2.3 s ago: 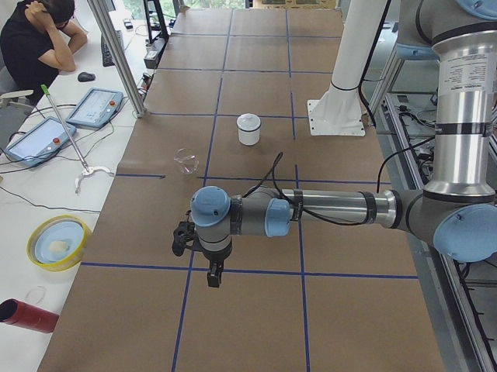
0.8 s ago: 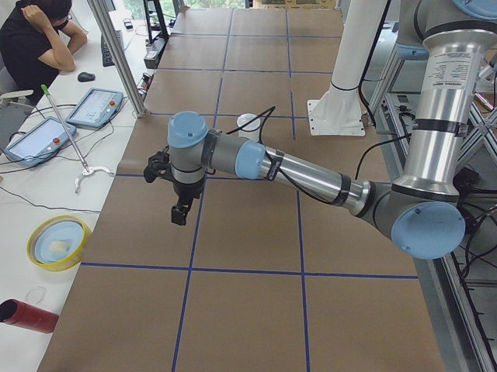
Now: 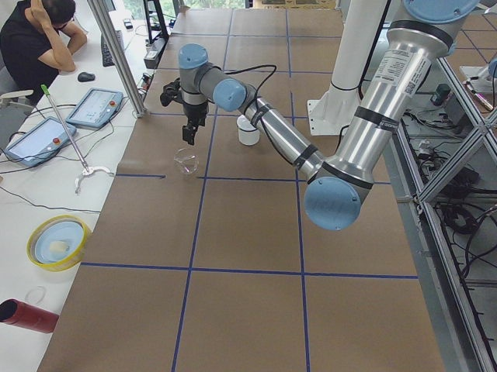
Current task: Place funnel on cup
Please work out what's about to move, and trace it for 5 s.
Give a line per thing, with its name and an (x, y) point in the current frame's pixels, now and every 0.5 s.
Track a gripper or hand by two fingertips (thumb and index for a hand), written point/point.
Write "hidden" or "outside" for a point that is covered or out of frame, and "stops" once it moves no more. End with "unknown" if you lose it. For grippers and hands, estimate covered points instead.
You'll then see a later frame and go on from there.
human hand on the left: (37, 7)/(36, 0) (35, 8)/(32, 1) (33, 9)/(27, 2) (31, 15)/(25, 8) (30, 18)/(24, 11) (31, 14)/(24, 7) (34, 16)/(26, 10) (34, 17)/(26, 11) (32, 17)/(24, 10) stops
robot's left gripper: (191, 145)/(202, 128) (210, 129)/(217, 113) (231, 123)/(235, 108) (242, 122)/(245, 108) (245, 122)/(247, 110) (248, 122)/(249, 112) (249, 123)/(250, 113) (249, 122)/(250, 114) (249, 121)/(250, 115) (249, 120)/(250, 115) (246, 115)/(247, 110)

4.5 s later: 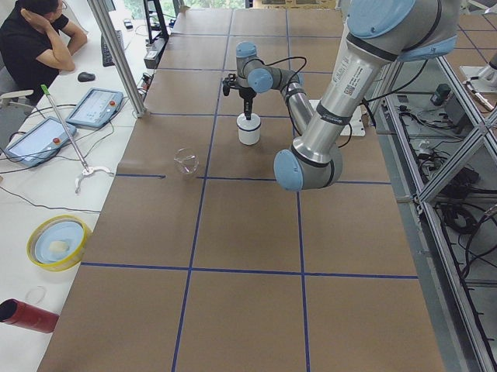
white round lid: (248, 121) (244, 127) (240, 134) (236, 140) (239, 148) (241, 157) (243, 162) stops
robot's left gripper: (249, 120)/(250, 115) (246, 115)/(247, 110) (239, 117)/(240, 111) (237, 138)/(238, 133) (241, 151)/(242, 146) (243, 158)/(245, 152) (243, 162)/(245, 156) (240, 159)/(244, 145) (227, 145)/(228, 130) (215, 145)/(212, 128) (195, 156)/(189, 138)

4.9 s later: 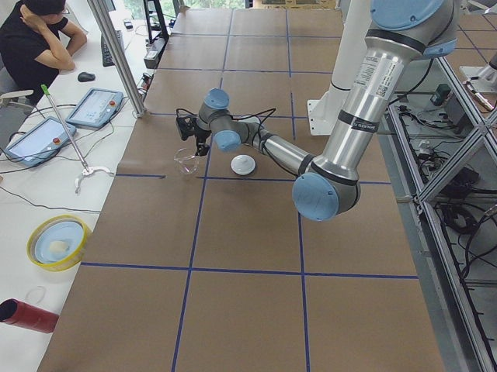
clear funnel: (186, 161) (186, 161) (186, 161) (186, 161) (186, 161) (186, 161) (184, 156) (180, 147) (192, 134) (204, 121) (216, 108)
robot's left gripper: (197, 155)/(191, 137) (189, 162)/(182, 143) (184, 162)/(177, 144) (181, 155)/(174, 138) (183, 159)/(176, 141) (184, 158)/(178, 144) (180, 152)/(179, 149) (177, 138)/(177, 136) (184, 121)/(183, 119) (193, 107)/(192, 105) (210, 98)/(209, 96)

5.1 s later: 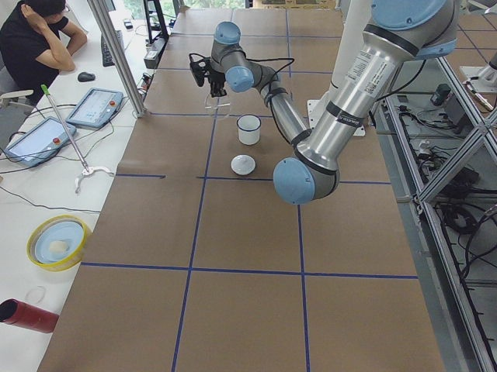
clear funnel: (218, 106) (236, 102) (247, 100) (253, 101) (253, 105) (252, 109) (251, 113) (250, 118) stops
human hand on the left: (30, 12)/(23, 5) (30, 13)/(22, 5) (31, 12)/(24, 5) (35, 10)/(29, 4) outside outside outside outside (53, 80)/(58, 83) (52, 81)/(56, 86) (51, 83)/(55, 88)
robot's left gripper: (214, 97)/(213, 95) (235, 95)/(235, 93) (246, 92)/(245, 91) (252, 97)/(252, 96) (253, 103)/(253, 102) (253, 107)/(253, 106) (254, 110)/(254, 110) (255, 113)/(256, 108) (255, 105)/(257, 97) (238, 99)/(240, 87) (206, 111)/(212, 96)

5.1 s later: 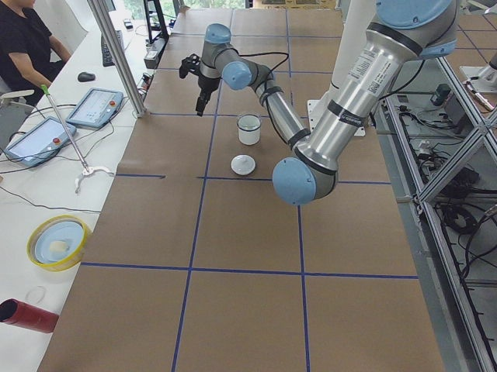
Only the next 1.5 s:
human hand on the left: (51, 83)/(54, 88) (51, 81)/(55, 85) (58, 65)/(63, 69) (64, 51)/(71, 54)
robot's left gripper: (200, 116)/(208, 101) (179, 174)/(192, 157) (206, 255)/(216, 230) (223, 275)/(230, 247)

